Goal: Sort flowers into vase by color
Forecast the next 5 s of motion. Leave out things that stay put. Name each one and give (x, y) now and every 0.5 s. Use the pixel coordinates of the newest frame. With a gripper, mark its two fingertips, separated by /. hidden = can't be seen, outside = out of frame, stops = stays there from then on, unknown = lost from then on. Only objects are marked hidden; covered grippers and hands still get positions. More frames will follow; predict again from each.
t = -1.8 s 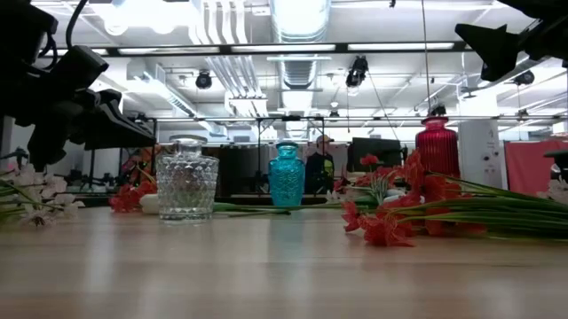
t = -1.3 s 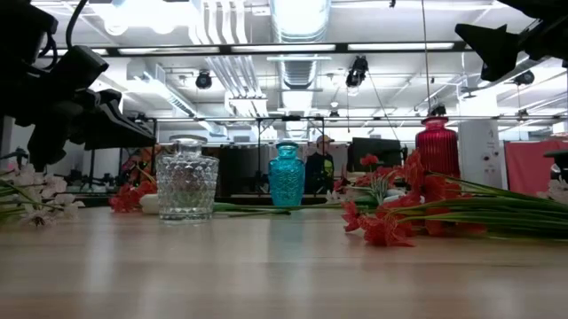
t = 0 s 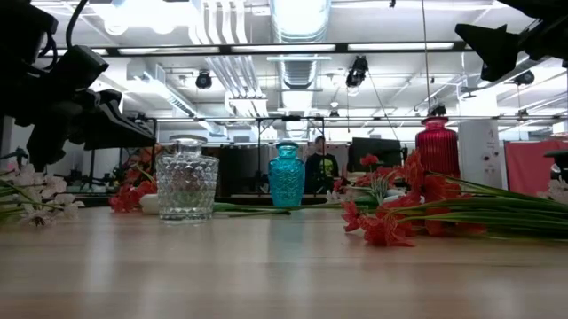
red flower bouquet with long green leaves: (466, 208) (466, 208) (466, 208) (466, 208) (466, 208) (466, 208) (466, 208) (466, 200) (466, 161) (466, 121) (445, 86)
robot's left gripper: (155, 144)/(155, 144) (162, 45)/(162, 45) (153, 2)/(153, 2) (169, 15)/(169, 15) (207, 25)/(207, 25) (216, 20)/(216, 20) (217, 17)/(217, 17) (219, 15)/(219, 15) stops
robot's right gripper: (481, 4)/(451, 37) outside/(451, 35) (452, 8)/(438, 41) (443, 21)/(440, 47) (432, 28)/(432, 50) outside/(539, 91) outside outside outside outside (509, 57)/(508, 58)

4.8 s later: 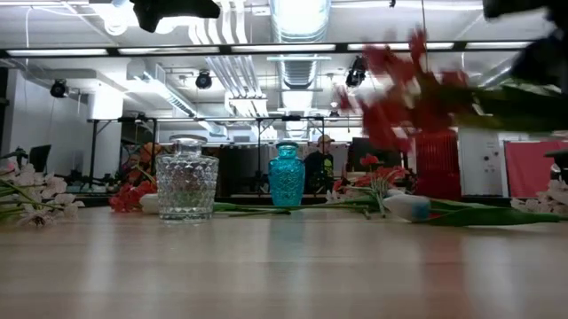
red flower bouquet with long green leaves: (466, 97) (413, 69) (359, 41) (310, 22) (308, 35) (299, 51) (292, 65) (290, 80) (288, 98) (285, 105) (285, 105)
robot's left gripper: (220, 14)/(220, 14) (222, 5)/(222, 5) (226, 6)/(226, 6) (205, 4)/(205, 4) (201, 16)/(201, 16) (201, 17)/(201, 17) (201, 17)/(201, 17) (201, 17)/(201, 17) (201, 17)/(201, 17) (204, 20)/(204, 20) (161, 40)/(161, 40)
robot's right gripper: outside (449, 28)/(448, 29) outside outside (306, 29)/(307, 29) (290, 55)/(290, 56) (290, 72)/(290, 73) (288, 85)/(292, 88) (292, 93)/(301, 100) (315, 90)/(326, 100) (342, 80)/(351, 90)

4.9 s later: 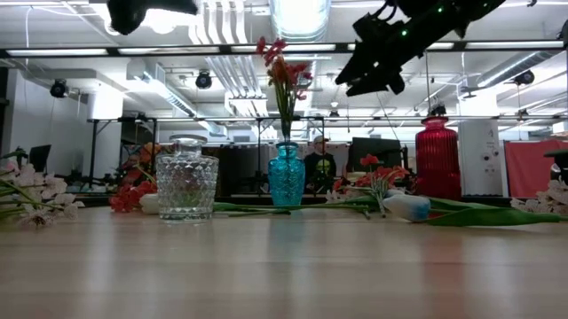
white flower bouquet with long stems: (27, 197) (27, 197) (27, 197) (27, 197) (28, 197) (31, 198) (37, 185) hidden hidden hidden (243, 21)
robot's left gripper: (193, 18)/(193, 18) (16, 96)/(16, 96) outside outside outside outside outside outside outside outside outside
robot's right gripper: (338, 82)/(347, 93) (349, 78)/(357, 89) (358, 91)/(365, 101) (392, 102)/(400, 111) (404, 89)/(411, 101) (404, 85)/(411, 98) (404, 85)/(411, 98) (407, 77)/(411, 92) (393, 68)/(393, 84) (381, 43)/(373, 64) (373, 0)/(364, 23)

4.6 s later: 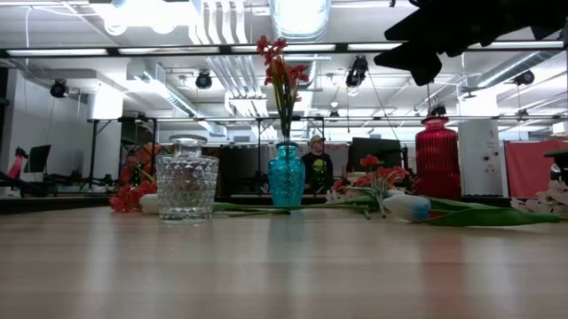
white flower bouquet with long stems: hidden (243, 21) (254, 27) (263, 31) (265, 32) (275, 35) (335, 33) (394, 34) (421, 40) stops
robot's left gripper: outside outside outside outside outside (282, 15)/(285, 4) (241, 40)/(245, 30) (233, 45)/(236, 35) (233, 46)/(237, 35) stops
robot's right gripper: (382, 38)/(374, 60) outside/(359, 17) outside outside outside outside outside outside (404, 31)/(405, 32) (403, 9)/(403, 10) (399, 33)/(399, 33)

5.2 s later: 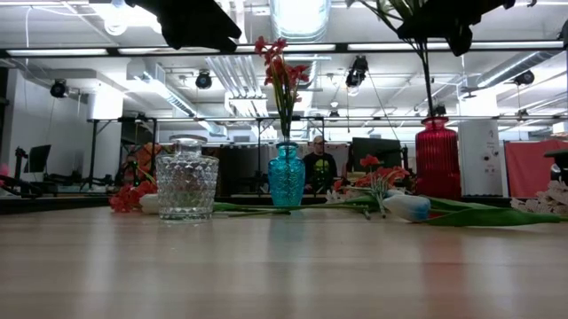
white flower bouquet with long stems: (421, 44) (421, 58) (417, 87) stops
robot's left gripper: (236, 48)/(240, 38) (236, 48)/(240, 38) (236, 48)/(240, 38) (236, 50)/(241, 39) (276, 85)/(281, 81) (309, 151)/(319, 157) (314, 182)/(324, 190) (314, 198)/(324, 207) (315, 202)/(322, 208) (317, 204)/(319, 206) (317, 193)/(319, 194)
robot's right gripper: (397, 36)/(397, 36) (400, 44)/(403, 52) (409, 50)/(415, 64) (425, 41)/(433, 60) (435, 30)/(443, 48) (441, 35)/(449, 52) (443, 43)/(452, 59) stops

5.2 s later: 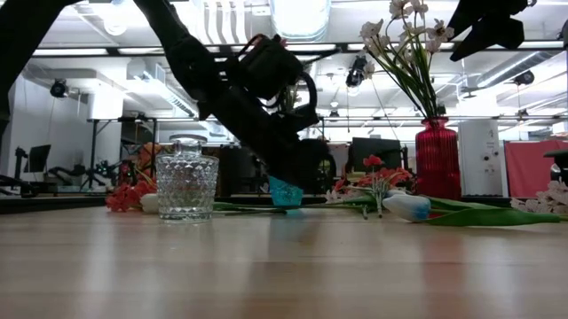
white tulip: (327, 205) (327, 205) (328, 205) (329, 205) (331, 205) (332, 200) (333, 192) (331, 192) (328, 198) (327, 205) (327, 205)
robot's left gripper: (320, 193)/(322, 194) (327, 189)/(330, 190) (324, 190)/(328, 193) (321, 203)/(326, 207) (321, 207)/(322, 207) (323, 206)/(323, 206) (325, 193)/(325, 193) (314, 188)/(314, 188) (313, 188)/(316, 190) (256, 162)/(256, 164) (206, 121)/(203, 121)

